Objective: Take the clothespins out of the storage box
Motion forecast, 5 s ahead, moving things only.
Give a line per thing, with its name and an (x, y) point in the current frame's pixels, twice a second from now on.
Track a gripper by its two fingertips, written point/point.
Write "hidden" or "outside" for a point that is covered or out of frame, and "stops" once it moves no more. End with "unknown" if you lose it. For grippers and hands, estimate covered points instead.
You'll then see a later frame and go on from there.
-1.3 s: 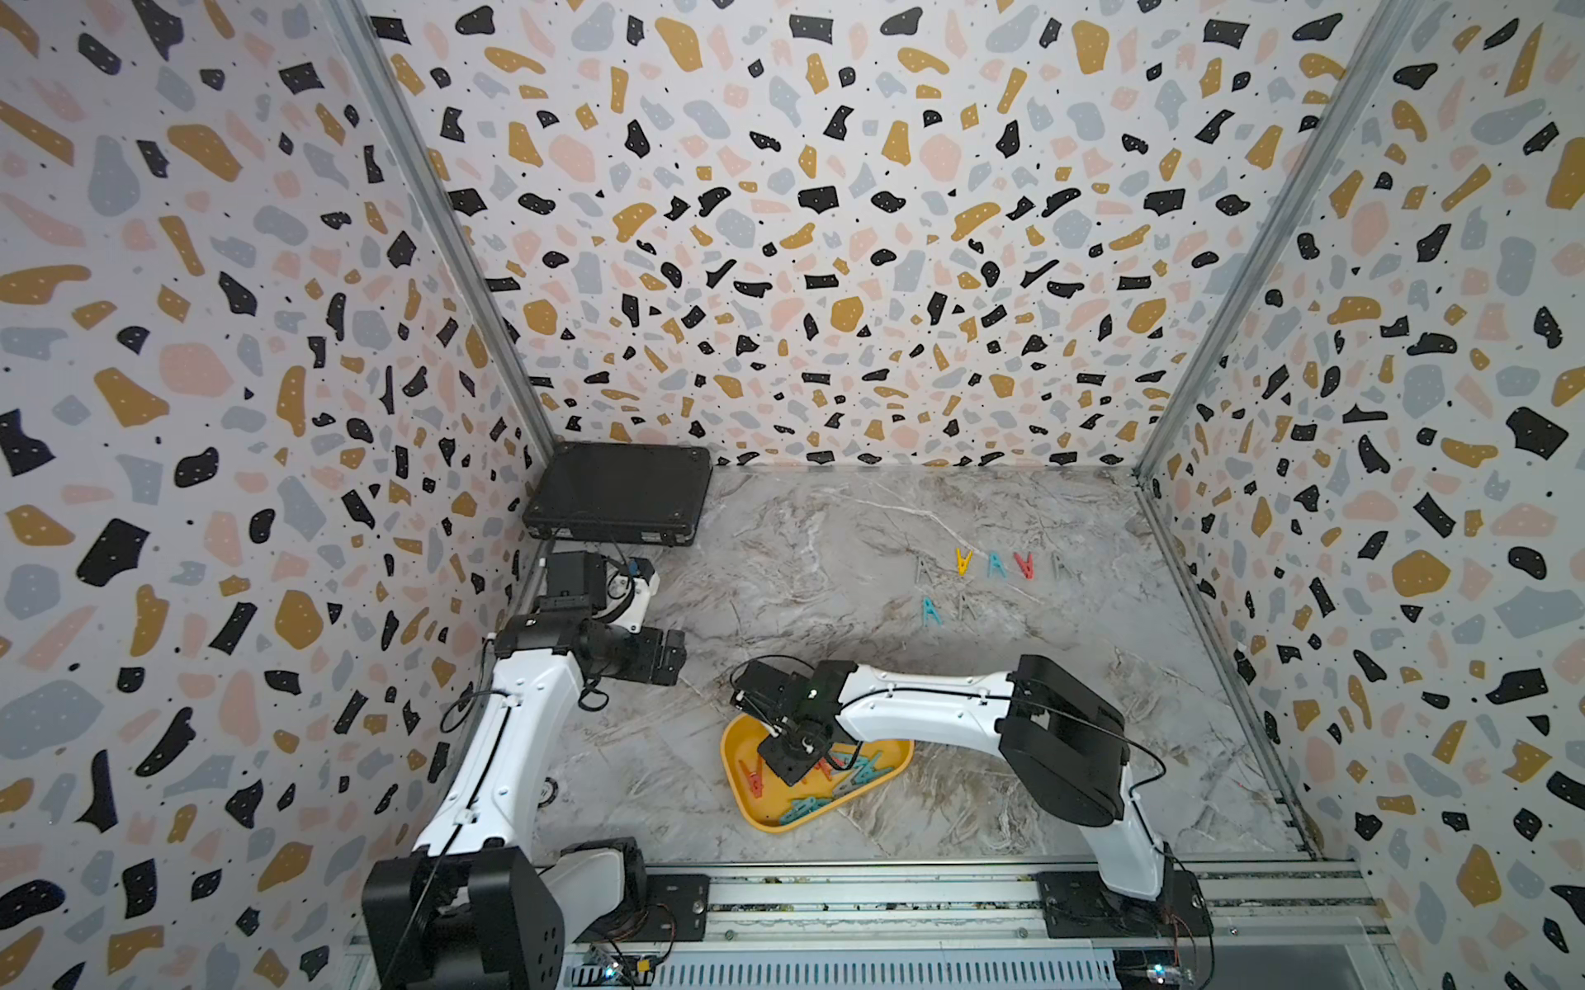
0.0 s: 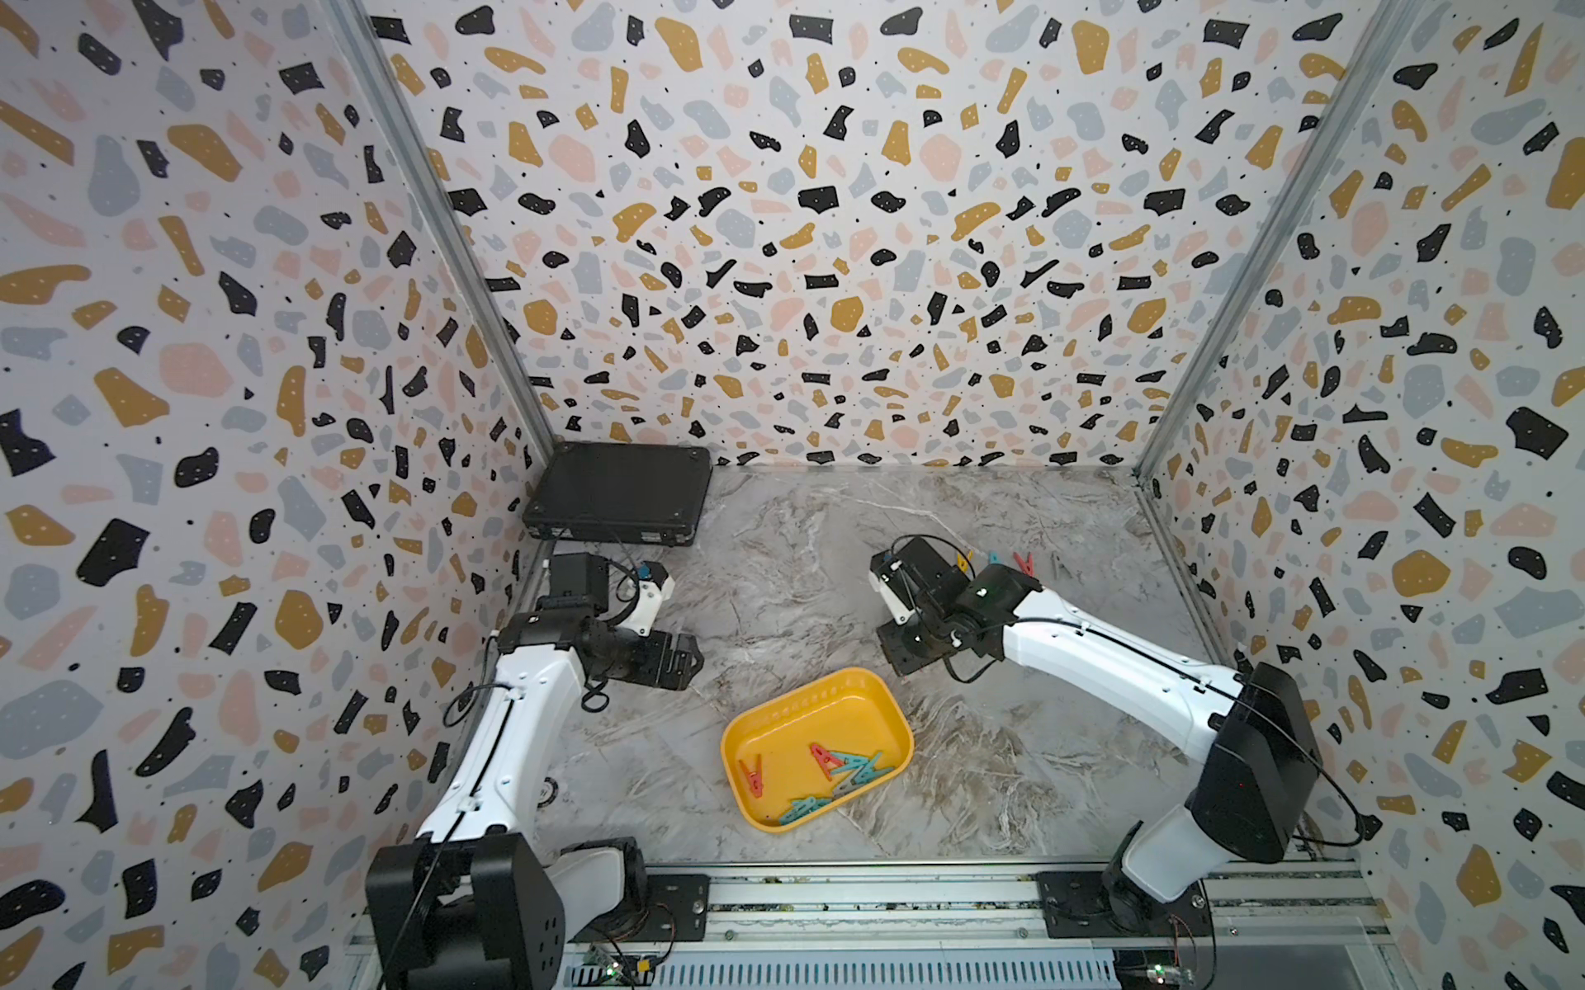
robot's right gripper: (890, 650)/(900, 645) (987, 623)/(996, 623) (996, 609)/(1005, 610) (988, 597)/(997, 598) (989, 597)/(1004, 598) (990, 583)/(1013, 585) (981, 586)/(1006, 586) (914, 680)/(936, 669) (836, 744)/(857, 723) (811, 776)/(831, 749) (801, 765)/(822, 738)

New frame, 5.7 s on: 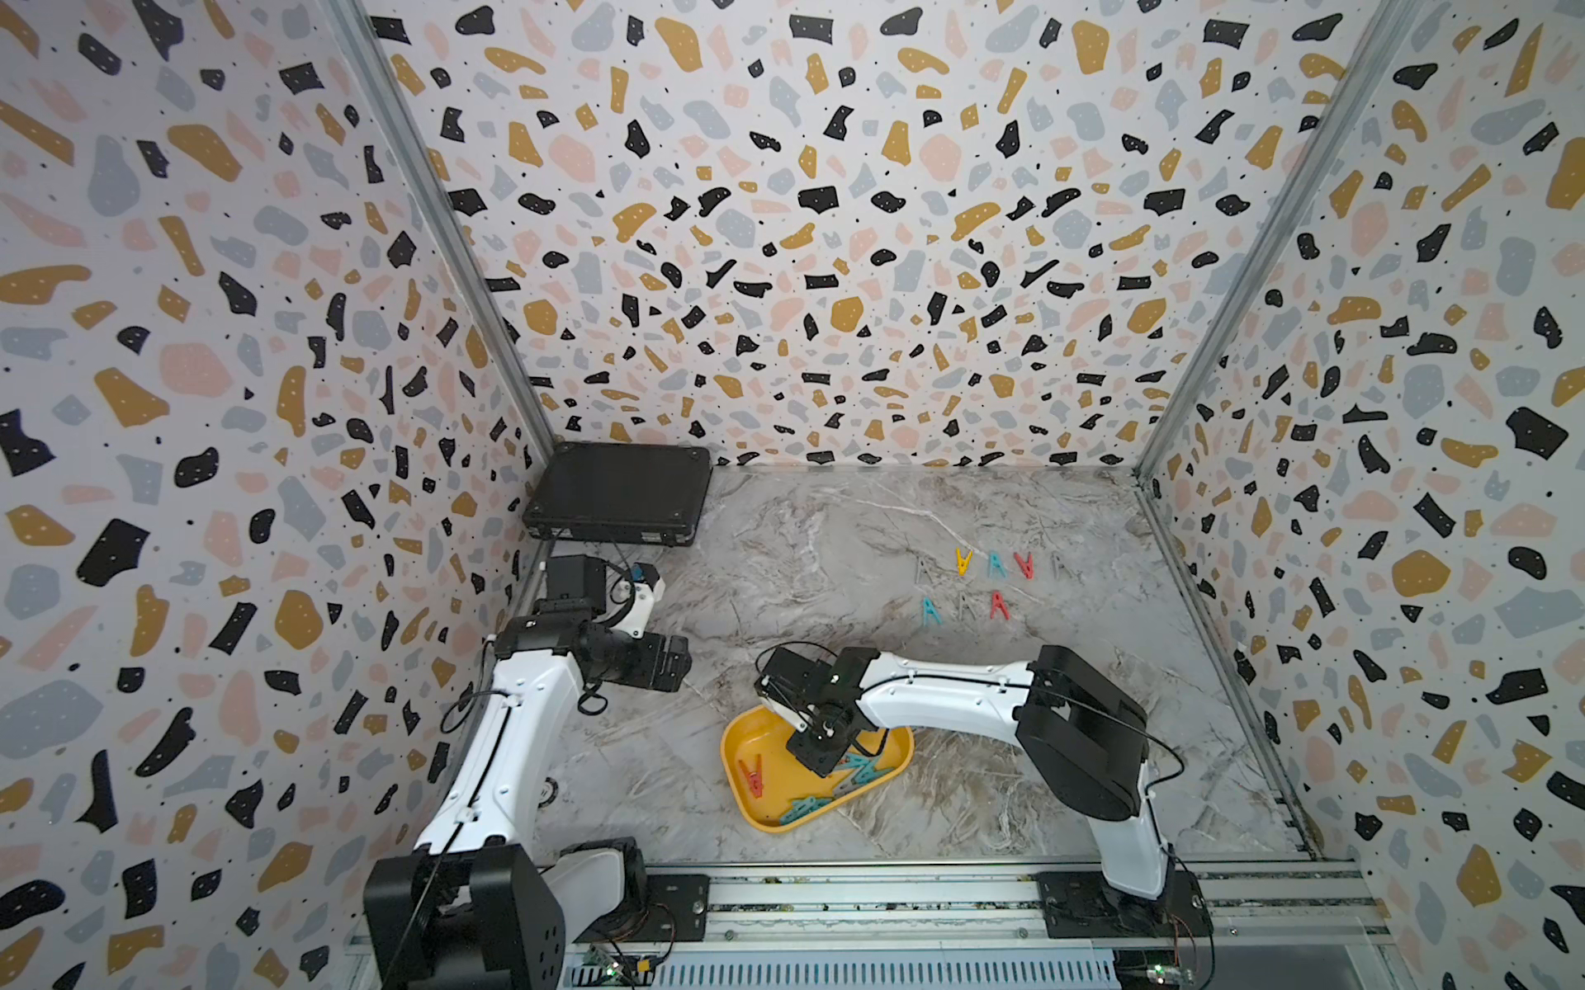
red clothespin: hidden hidden hidden hidden (999, 655) (1014, 635) (1028, 614) stops
robot's right gripper: (810, 761)/(822, 745) (808, 744)/(815, 735) (813, 717)/(820, 709) (911, 660)/(920, 656) (1010, 639)/(1019, 639) (1028, 609)/(1037, 610) (1021, 602)/(1032, 603) (1019, 601)/(1034, 603) (1019, 591)/(1043, 593) (1019, 587)/(1044, 590) (940, 663)/(963, 658)

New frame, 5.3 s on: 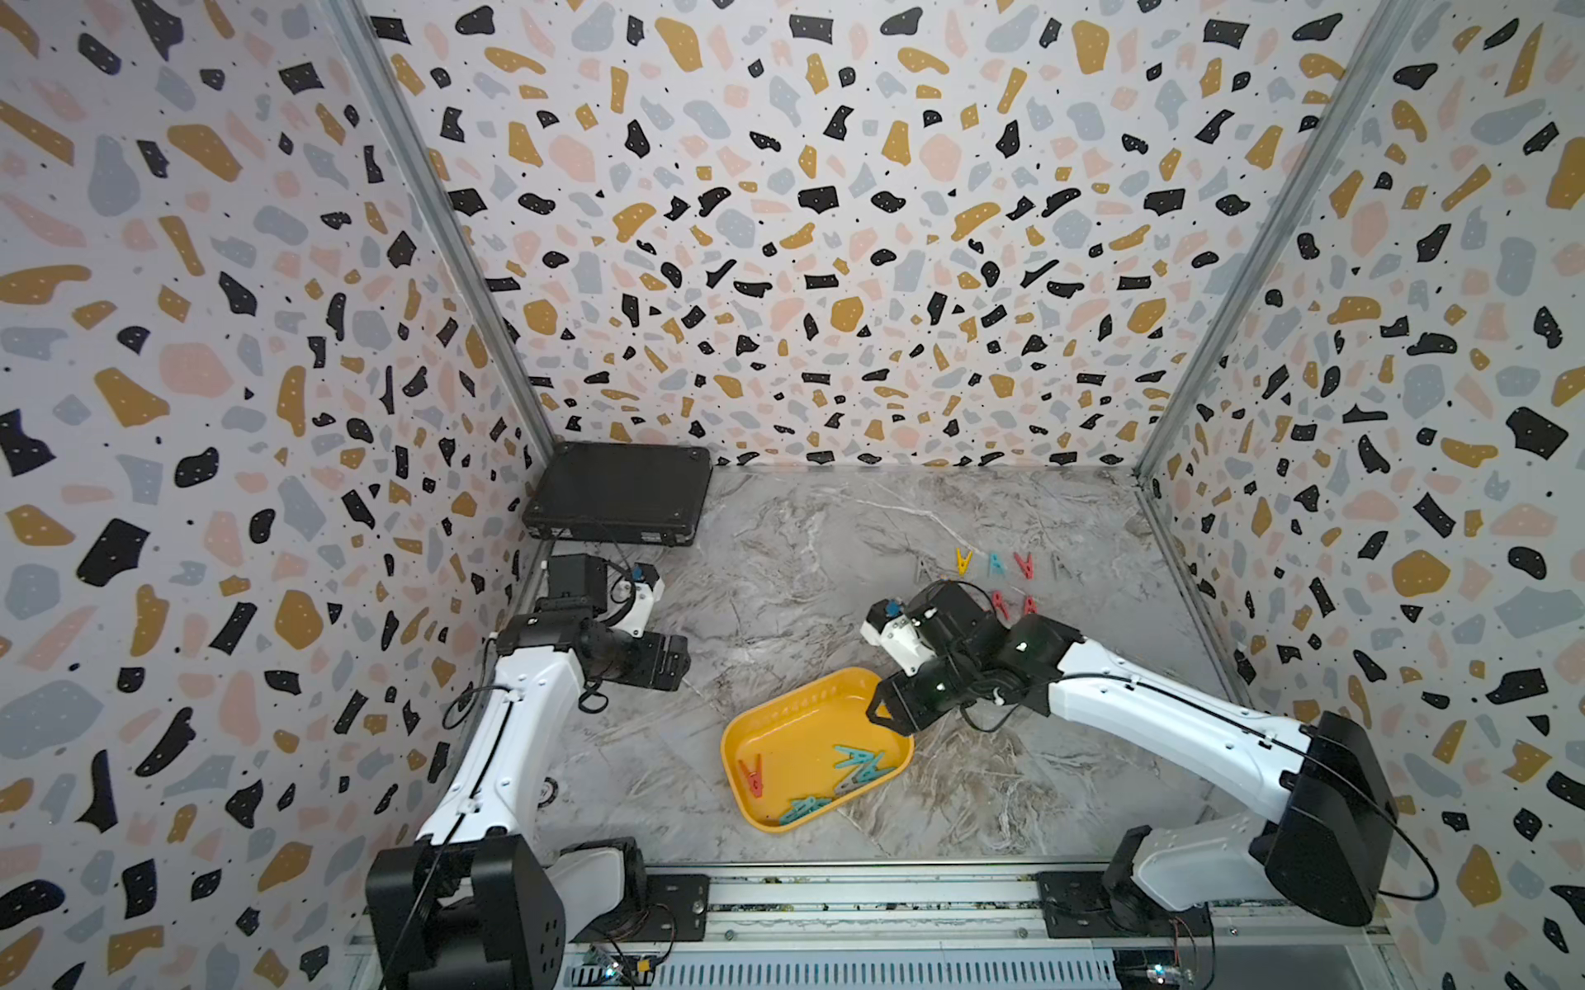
red clothespin: (753, 777) (753, 777) (753, 777) (753, 777) (758, 775) (780, 767) hidden hidden (966, 668) (1049, 643) (1059, 628)
robot's left gripper: (625, 655)/(687, 665) (590, 660)/(657, 661) (596, 659)/(661, 660) (599, 658)/(663, 659) (599, 658)/(663, 658) (599, 657)/(664, 658) (606, 657)/(669, 659) (620, 658)/(680, 661) (630, 657)/(688, 661) stops
robot's right gripper: (871, 715)/(892, 702) (777, 768)/(798, 747) (752, 773)/(772, 753) (750, 773)/(770, 755) (752, 769)/(769, 754) (769, 755)/(775, 750) (783, 739)/(786, 737) (822, 691)/(825, 689) (947, 651)/(950, 650) (1051, 630)/(1054, 630) (1076, 605)/(1079, 605)

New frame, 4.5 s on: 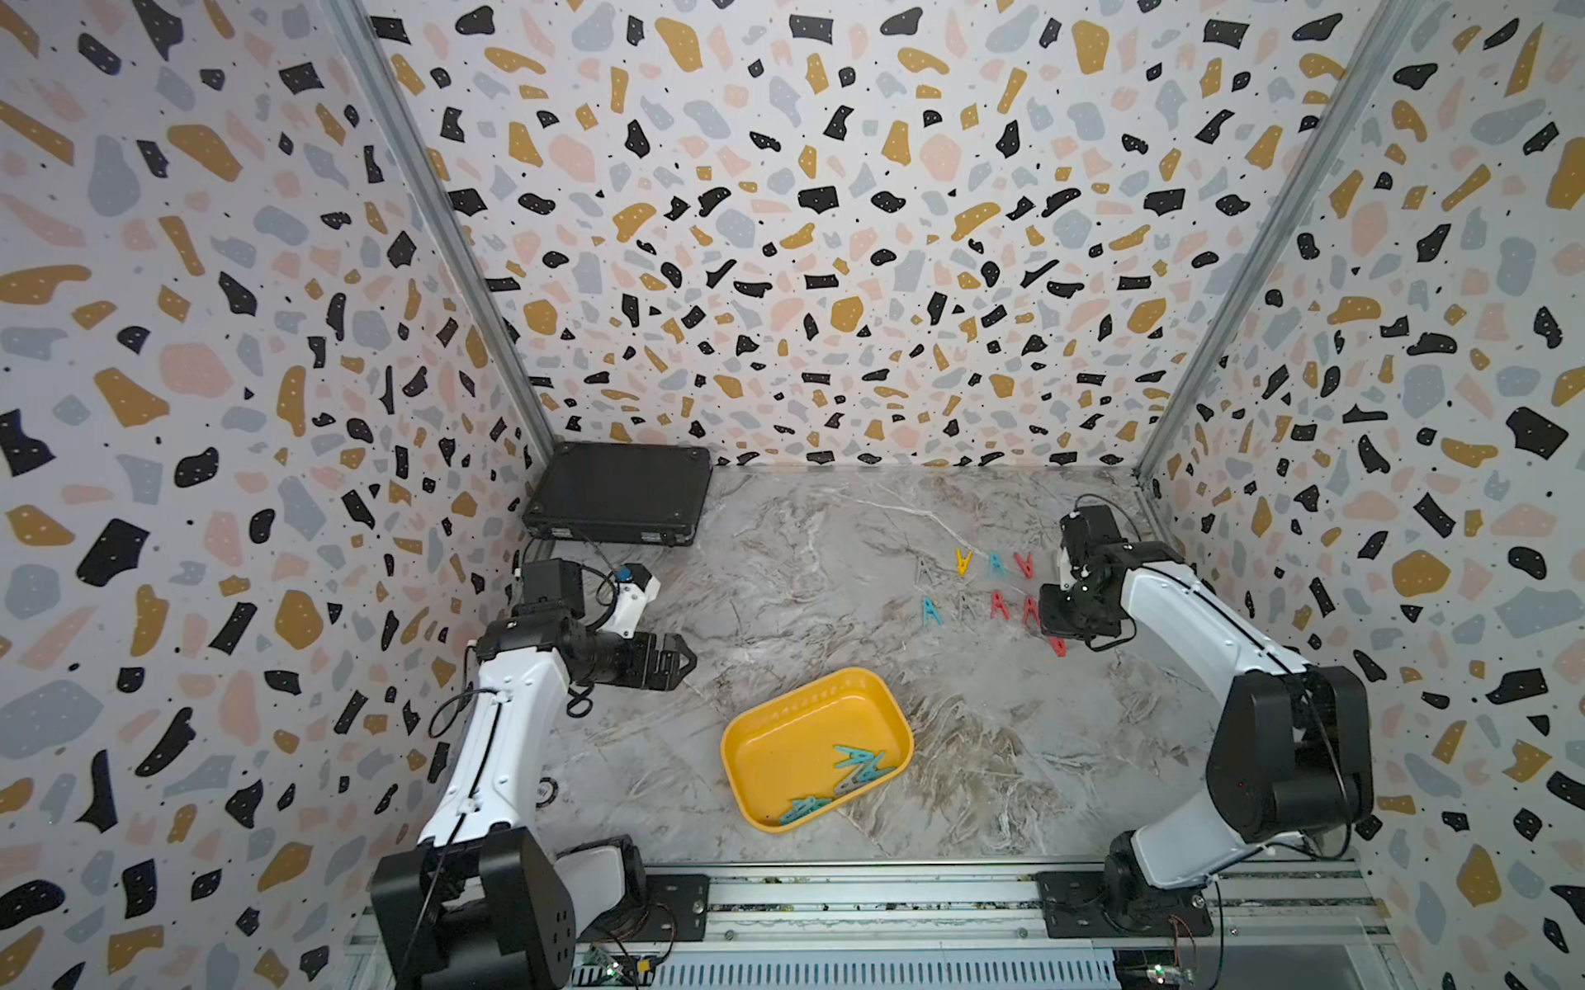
robot's left gripper: (638, 657)/(695, 663) (639, 657)/(695, 663) (638, 657)/(695, 663) (639, 657)/(695, 663) (638, 657)/(695, 663) (637, 658)/(693, 667) (682, 669)/(723, 701) (730, 671)/(760, 718) (761, 684)/(783, 728) (766, 701)/(779, 725) (775, 712)/(777, 716)
robot's right gripper: (1055, 629)/(1058, 630) (1077, 604)/(1080, 605) (1072, 602)/(1075, 602) (1065, 603)/(1078, 605) (1075, 571)/(1095, 574) (990, 628)/(1009, 627) (961, 692)/(979, 691) stops

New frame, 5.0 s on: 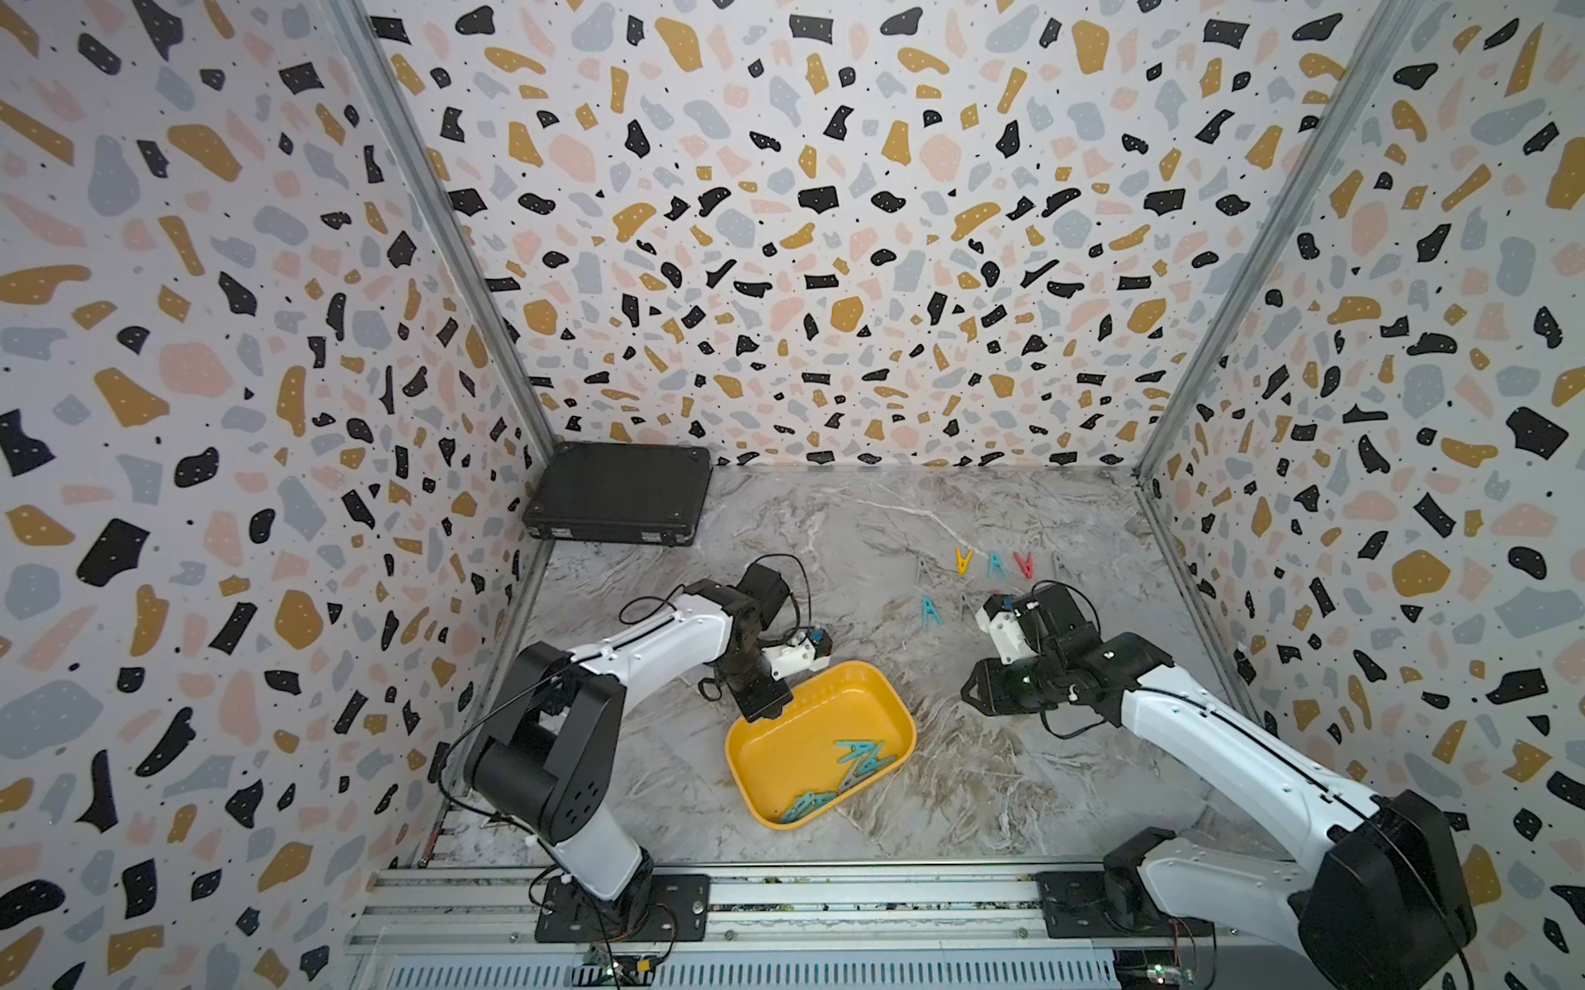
yellow storage box: (820, 742) (832, 757) (841, 778) (828, 766) (820, 739) stops
teal clothespin: (802, 804) (808, 815) (794, 804) (780, 760) (775, 726) stops
teal clothespin: (859, 772) (870, 783) (834, 798) (809, 754) (798, 715) stops
teal clothespin: (857, 750) (869, 766) (868, 754) (853, 732) (845, 702) (844, 695) (844, 695) (844, 695) hidden hidden hidden
teal clothespin: (869, 765) (880, 779) (884, 780) (868, 745) (860, 710) (859, 703) (859, 703) (859, 703) hidden hidden hidden
robot's left gripper: (775, 712)/(777, 716) (784, 720)/(786, 724) (798, 750)/(800, 752) (791, 743)/(792, 746) (782, 702)/(783, 706) (780, 679)/(789, 707) (750, 609)/(781, 671) (652, 641)/(708, 668) (653, 655)/(711, 671) (637, 655)/(697, 666) (636, 655)/(696, 665)
robot's right gripper: (961, 696)/(978, 695) (964, 698)/(981, 697) (967, 699)/(984, 698) (969, 699)/(986, 699) (969, 699)/(986, 699) (968, 699)/(986, 699) (948, 688)/(967, 685) (878, 716)/(891, 703) (859, 728)/(867, 714) (858, 718)/(866, 701) (860, 716)/(867, 699)

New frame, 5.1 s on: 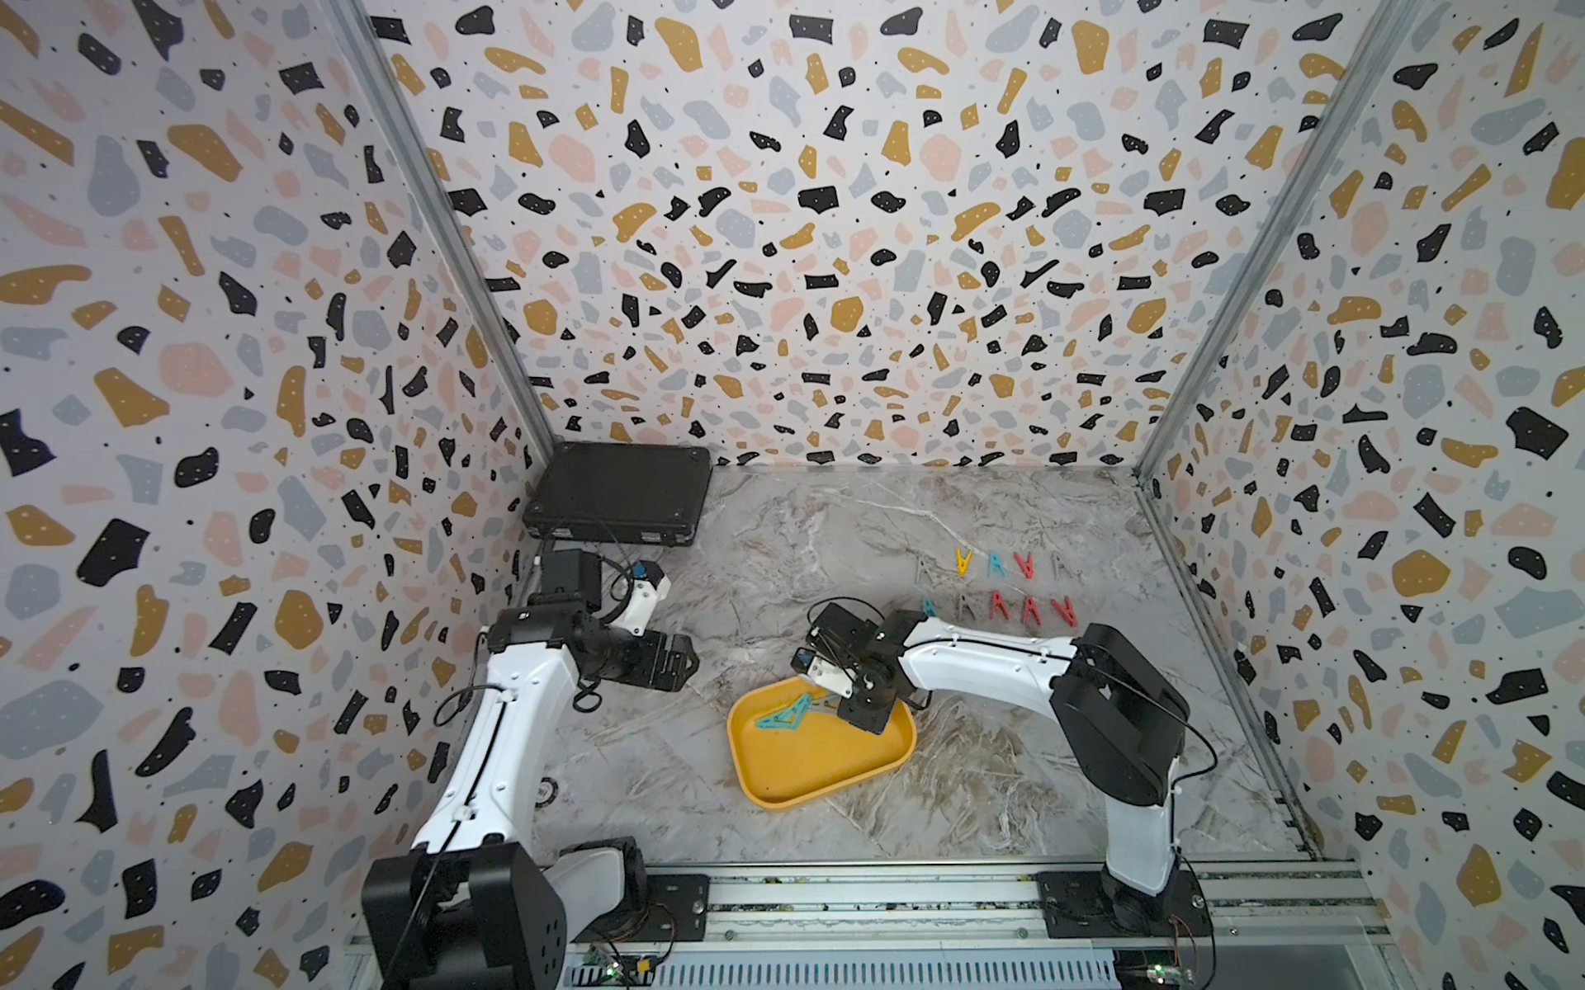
robot's right gripper: (860, 716)/(867, 699) (860, 718)/(865, 705) (860, 715)/(861, 712) (866, 691)/(868, 689) (943, 639)/(945, 638) (935, 672)/(937, 672) (930, 672)/(933, 673) (924, 671)/(934, 673) (917, 661)/(940, 664) (901, 661)/(921, 659) (842, 726)/(856, 712)

